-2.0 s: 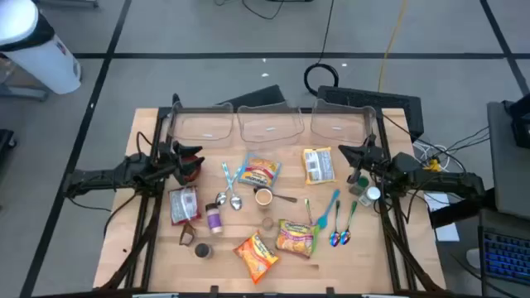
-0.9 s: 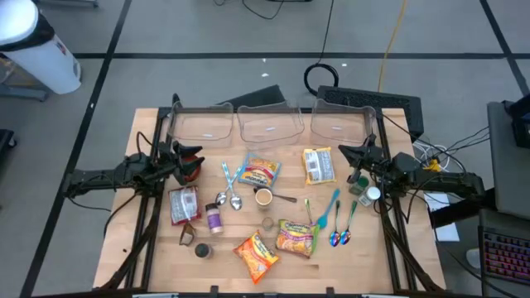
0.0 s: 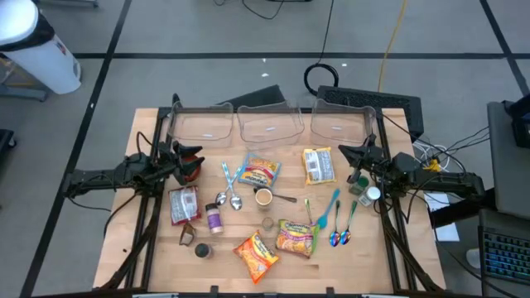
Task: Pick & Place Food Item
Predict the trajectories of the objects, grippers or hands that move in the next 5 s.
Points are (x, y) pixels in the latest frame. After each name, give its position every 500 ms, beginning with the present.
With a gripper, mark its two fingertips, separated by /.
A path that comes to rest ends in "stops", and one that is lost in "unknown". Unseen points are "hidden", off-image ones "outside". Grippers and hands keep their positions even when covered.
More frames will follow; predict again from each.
robot's left gripper: (204, 149)/(206, 159) (204, 149)/(206, 159) (204, 149)/(206, 159) (204, 149)/(206, 159) (204, 149)/(206, 159) (201, 143)/(203, 152) (188, 130)/(186, 132) (192, 134)/(194, 144) (214, 149)/(218, 161) (241, 141)/(246, 151) (254, 152)/(260, 162)
robot's right gripper: (335, 151)/(335, 151) (331, 158)/(331, 158) (323, 162)/(323, 162) (305, 166)/(305, 166) (304, 159)/(304, 159) (305, 138)/(305, 138) stops

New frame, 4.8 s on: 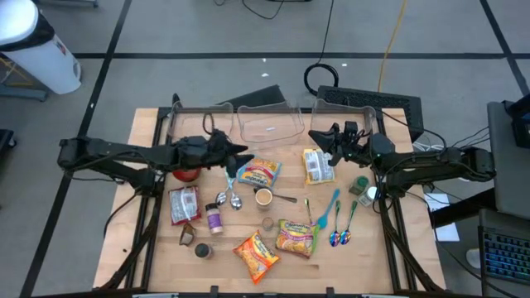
robot's left gripper: (250, 149)/(255, 157) (256, 148)/(262, 161) (249, 144)/(254, 156) (253, 156)/(255, 170) (256, 175)/(256, 191) (261, 190)/(260, 208) (262, 188)/(262, 204) (264, 180)/(265, 196) (267, 185)/(267, 192) (268, 184)/(269, 191) (268, 179)/(269, 199)
robot's right gripper: (308, 132)/(308, 132) (296, 147)/(296, 143) (296, 147)/(298, 137) (295, 150)/(297, 141) (295, 151)/(297, 142) (296, 152)/(298, 143) (297, 155)/(299, 147) (298, 156)/(300, 148) (298, 156)/(301, 148) (298, 156)/(301, 148) (300, 151)/(303, 142)

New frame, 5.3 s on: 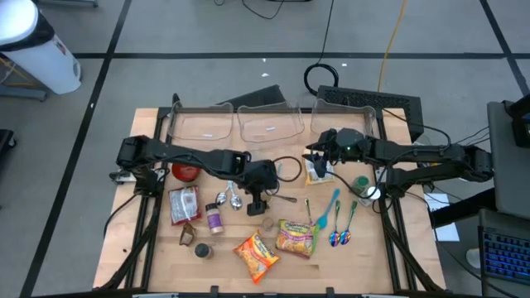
tan paper cup: (263, 199) (263, 199) (263, 199) (266, 194) (265, 180) (246, 138) (230, 109) (223, 113) (216, 118) (210, 128) (214, 128)
robot's left gripper: (268, 187)/(268, 208) (269, 186)/(268, 208) (266, 189)/(265, 210) (265, 189)/(266, 203) (264, 168)/(263, 183) (242, 127)/(244, 143) (221, 93)/(228, 106) (208, 101)/(217, 109) (209, 108)/(218, 115) (201, 120)/(210, 127) (206, 119)/(216, 126)
robot's right gripper: (302, 156)/(306, 149) (302, 157)/(306, 151) (303, 158)/(306, 151) (303, 158)/(306, 151) (303, 158)/(306, 151) (303, 158)/(306, 151) (302, 159)/(306, 153) (303, 155)/(307, 150) (307, 143)/(314, 138) (311, 136)/(318, 132) (314, 131)/(321, 128)

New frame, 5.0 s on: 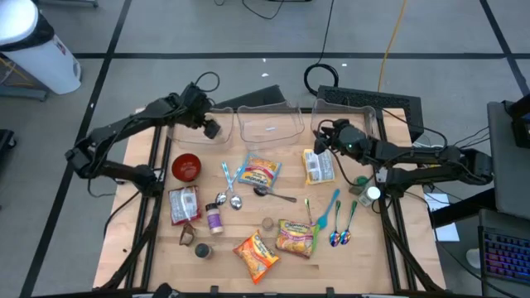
tan paper cup: (214, 128) (224, 120) (228, 117) stops
robot's left gripper: (206, 119)/(216, 126) (218, 114)/(227, 122) (222, 111)/(231, 120) (223, 113)/(232, 121) (224, 112)/(232, 120) (221, 111)/(233, 121) (219, 100)/(231, 112) (212, 73)/(226, 85) (206, 42)/(216, 53) (201, 56)/(208, 70) (211, 87)/(219, 96)

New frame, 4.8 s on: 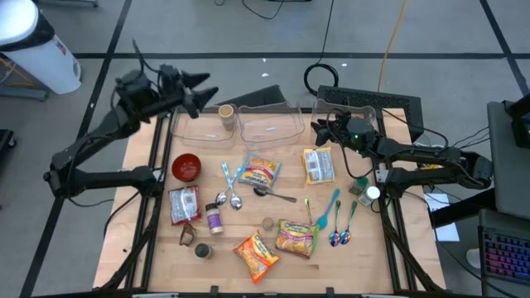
robot's left gripper: (211, 75)/(218, 88) (210, 107)/(218, 117) (209, 136)/(220, 148) (215, 147)/(225, 161) (237, 158)/(246, 167) (238, 154)/(242, 157) (239, 158)/(243, 161) (240, 159)/(246, 163) (240, 157)/(247, 161) (246, 164)/(252, 168) (249, 168)/(250, 168)
robot's right gripper: (311, 123)/(317, 120) (311, 123)/(317, 121) (311, 124)/(317, 121) (308, 130)/(314, 127) (308, 133)/(314, 129) (309, 135)/(315, 131) (309, 135)/(315, 131) (309, 135)/(315, 131) (309, 135)/(315, 131) (310, 138)/(316, 135) (311, 139)/(316, 136)

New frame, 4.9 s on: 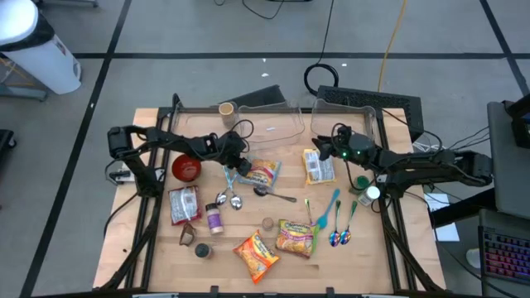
blue and yellow snack bag: (258, 171) (258, 170) (261, 137) (265, 142) (265, 145) (265, 144) (266, 144) (266, 142) (265, 138) (264, 134) (263, 131)
robot's left gripper: (248, 167)/(250, 168) (250, 160)/(250, 161) (256, 133)/(256, 133) (259, 137)/(259, 137) (259, 141)/(259, 141) (260, 138)/(260, 139) (260, 137)/(260, 140) (257, 128)/(256, 138) (244, 113)/(245, 126) stops
robot's right gripper: (312, 139)/(317, 137) (308, 135)/(312, 131) (296, 124)/(299, 115) (271, 134)/(272, 125) (264, 134)/(264, 127) (264, 136)/(264, 132) (264, 134)/(264, 134) (265, 133)/(265, 133) (267, 128)/(267, 128) (266, 122)/(266, 122) (267, 119)/(267, 119)

